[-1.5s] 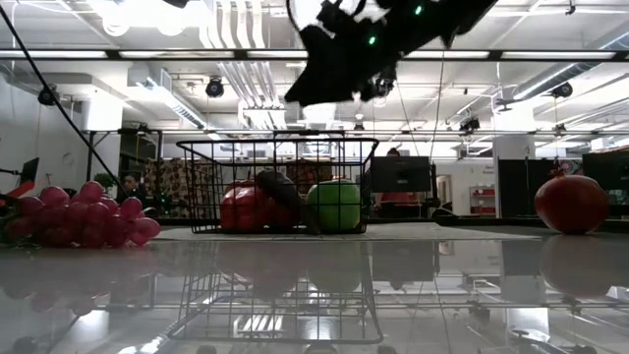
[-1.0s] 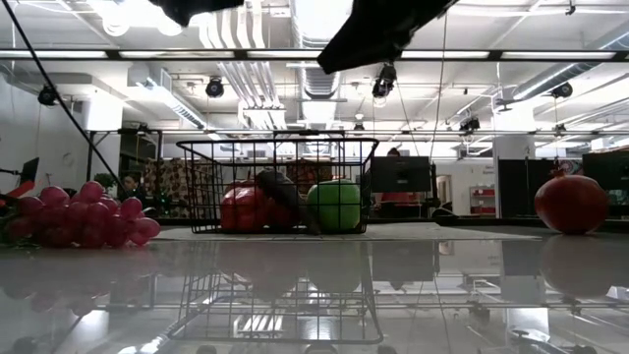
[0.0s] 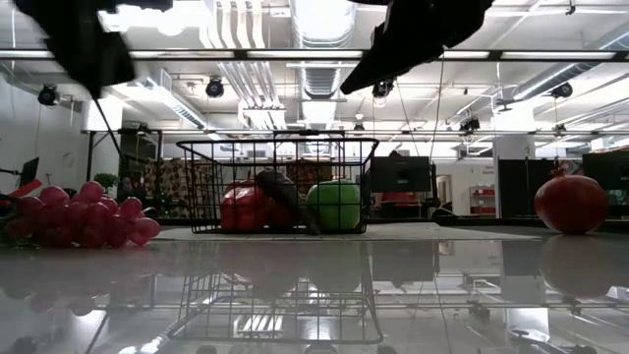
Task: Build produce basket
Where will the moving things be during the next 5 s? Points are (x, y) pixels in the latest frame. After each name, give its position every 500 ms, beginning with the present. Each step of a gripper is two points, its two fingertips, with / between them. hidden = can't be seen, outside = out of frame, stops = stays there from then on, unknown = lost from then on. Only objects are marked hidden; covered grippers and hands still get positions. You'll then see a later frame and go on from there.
red-orange peach: hidden hidden hidden hidden hidden hidden hidden (231, 77) (288, 142) (287, 174) (286, 181)
robot's left gripper: (94, 84)/(78, 56) outside outside outside outside outside (56, 23)/outside (235, 74)/(215, 57) (286, 133)/(280, 131) (288, 164)/(287, 164) (283, 171)/(282, 171)
robot's right gripper: (347, 86)/(343, 90) (352, 98)/(346, 100) (350, 90)/(343, 95) (351, 90)/(344, 96) (350, 91)/(344, 96) (352, 93)/(345, 98) (384, 125)/(372, 126) (406, 108)/(391, 110) (404, 70)/(389, 75) (406, 76)/(391, 81) (406, 76)/(392, 82)

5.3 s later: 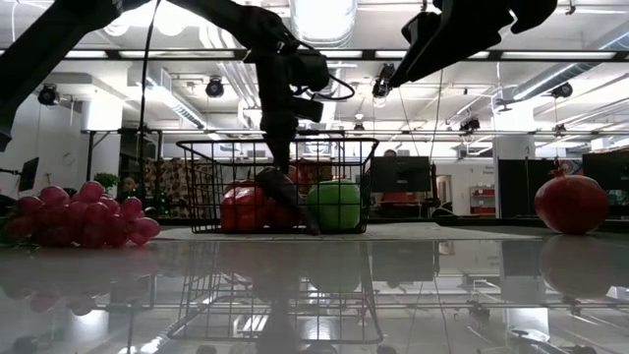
red pomegranate: (571, 204) (571, 204) (571, 204) (571, 204) (571, 204) (574, 204) (580, 204) (569, 198) (547, 190) (525, 181) (458, 144)
robot's left gripper: (283, 171)/(282, 171) (280, 140)/(277, 138) (292, 51)/(289, 41) (274, 13)/outside (257, 17)/(256, 3) (243, 25)/(247, 15) stops
robot's right gripper: (408, 78)/(393, 84) (393, 87)/(390, 90) (380, 104)/(388, 109) (455, 158)/(471, 156) (493, 163)/(526, 154) (530, 182)/(569, 167) (548, 198)/(589, 181) (552, 201)/(597, 185) (551, 203)/(599, 187) (531, 190)/(570, 176) (440, 137)/(468, 137)

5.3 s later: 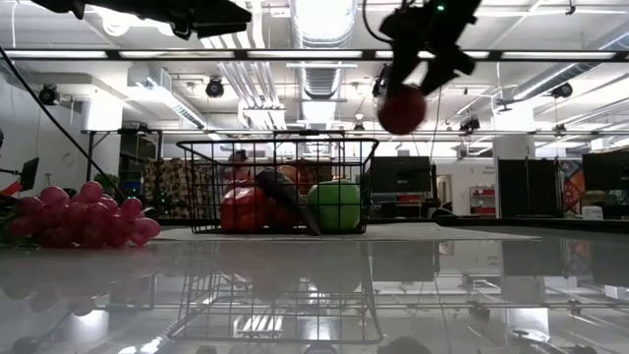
red pomegranate: (401, 109) (331, 120) (311, 158) (316, 176) stops
robot's left gripper: (244, 27)/(248, 18) (244, 28)/(248, 19) (244, 29)/(248, 20) (244, 29)/(248, 20) (244, 29)/(248, 20) (244, 29)/(248, 20) (245, 24)/(247, 13) outside (206, 32)/outside (42, 169)/outside (79, 172)/(28, 162)
robot's right gripper: (391, 97)/(414, 104) (323, 108)/(339, 107) (302, 148)/(314, 141) (308, 178)/(319, 165) (307, 181)/(319, 167) (313, 158)/(324, 146) (333, 105)/(341, 103) (340, 63)/(340, 75) (336, 35)/(327, 59) (349, 39)/(338, 62) (348, 46)/(338, 68)

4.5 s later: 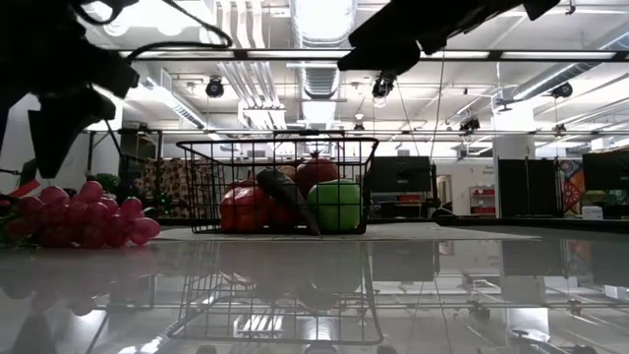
bunch of red grapes: (81, 216) (81, 216) (81, 216) (83, 208) (87, 195) (92, 182) (199, 90) (252, 82) (253, 142) (243, 162) (244, 183)
robot's left gripper: (42, 169)/outside (79, 172)/(28, 162) (72, 193)/(21, 190) (69, 195)/(34, 196) (59, 195)/(45, 195) (73, 161)/(64, 160) (195, 45)/(193, 44) (241, 71)/(241, 71) (236, 130)/(236, 131) (217, 138)/(217, 140) (220, 127)/(220, 132)
robot's right gripper: (349, 39)/(338, 62) (348, 46)/(338, 68) (348, 47)/(338, 68) (348, 47)/(338, 68) (348, 47)/(338, 68) (348, 47)/(338, 68) (349, 49)/(339, 70) (355, 60)/(344, 80) stops

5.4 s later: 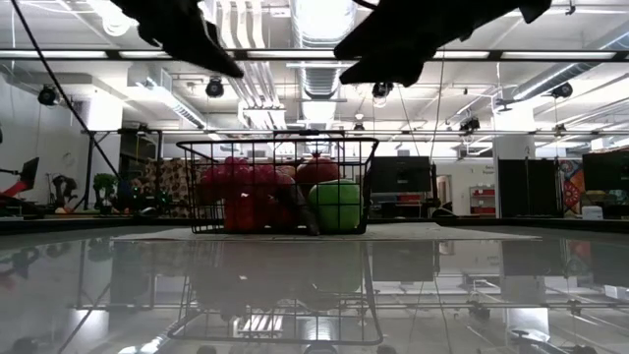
bunch of red grapes: (244, 183) (244, 183) (244, 183) (244, 183) (243, 183) (243, 183) (243, 183) (253, 183) stops
black wire basket: (279, 185) (279, 185) (279, 185) (279, 185) (279, 185) (279, 185) (279, 185) (292, 185) (296, 185) stops
dark purple eggplant: (289, 197) (289, 197) (289, 197) (289, 197) (290, 197) (292, 196) (292, 189) (290, 171) (295, 184) (304, 197) (304, 197)
green apple: (334, 206) (334, 206) (334, 206) (334, 206) (334, 206) (334, 206) (335, 206) (347, 199) (350, 204) stops
robot's left gripper: (238, 78)/(234, 77) (237, 28)/(235, 30) (215, 23)/(213, 24) (212, 22)/(210, 22) (214, 24)/(211, 25) (214, 25)/(211, 26) (214, 25)/(211, 26) (214, 25)/(212, 26) (214, 25)/(212, 26) (217, 40)/(208, 40) (199, 143)/(198, 143)
robot's right gripper: (335, 58)/(340, 80) (293, 81)/(307, 97) (265, 133)/(286, 139) (253, 161)/(280, 167) (261, 172)/(291, 175) (266, 177)/(283, 179) (268, 170)/(277, 171) (260, 144)/(266, 144) (259, 152)/(267, 152) (269, 130)/(283, 130) (302, 62)/(307, 67)

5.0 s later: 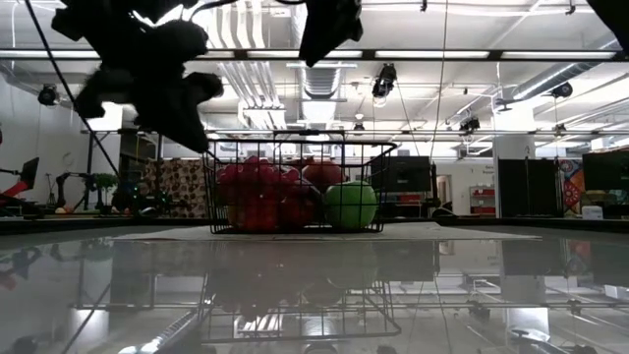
robot's left gripper: (199, 143)/(198, 143) (207, 133)/(207, 133) (195, 133)/(195, 133) (206, 152)/(206, 152) (190, 103)/(190, 103) (183, 71)/(183, 71) (185, 56)/(185, 56) (171, 39)/(171, 39) (150, 38)/(150, 38) (158, 68)/(158, 68) (161, 83)/(161, 83)
robot's right gripper: (302, 62)/(307, 67) (308, 84)/(312, 87) (309, 88)/(312, 90) (310, 89)/(313, 91) (295, 71)/(296, 73) (386, 11)/(385, 13) (456, 1)/(455, 3) outside/(500, 1) (506, 34)/(504, 35) (509, 51)/(506, 52) (508, 54)/(505, 56)

